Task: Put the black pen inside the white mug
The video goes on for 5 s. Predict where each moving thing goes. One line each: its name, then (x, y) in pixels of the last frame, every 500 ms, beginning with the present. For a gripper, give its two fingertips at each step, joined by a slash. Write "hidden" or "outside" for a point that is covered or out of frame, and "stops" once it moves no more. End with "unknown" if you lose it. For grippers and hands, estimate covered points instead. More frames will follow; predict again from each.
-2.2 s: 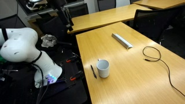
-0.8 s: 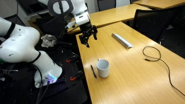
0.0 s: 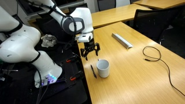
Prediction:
gripper: (88, 60)/(97, 55) (87, 65)/(96, 61) (88, 70)/(96, 66) (88, 72)/(97, 68) (90, 71)/(98, 66) (88, 72)/(96, 67) (88, 72)/(96, 67) (88, 71)/(96, 66) (88, 71)/(96, 65) (88, 72)/(96, 66) (89, 72)/(95, 69)

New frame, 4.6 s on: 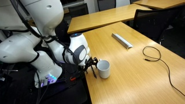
black pen: (94, 71) (94, 71) (94, 71) (91, 63) (89, 55) (87, 48) (92, 48) (97, 48) (99, 49) (97, 52) (97, 55)
gripper: (88, 72)/(96, 67) (90, 72)/(95, 69) (92, 69)/(94, 69) (92, 66)/(93, 65) (91, 60)/(92, 60) (87, 48)/(88, 48) (95, 44)/(96, 43) (101, 44)/(102, 43) (98, 52)/(100, 51) (95, 55)/(97, 54) (96, 57)/(98, 56)

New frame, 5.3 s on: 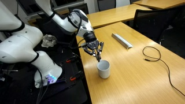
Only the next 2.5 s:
black pen: (99, 57) (108, 52) (105, 54) (103, 58) (103, 64) (104, 70)
gripper: (98, 59)/(100, 59) (108, 53)/(110, 52) (104, 55)/(106, 54) (102, 60)/(104, 60) (101, 62)/(104, 62) (96, 59)/(106, 59)

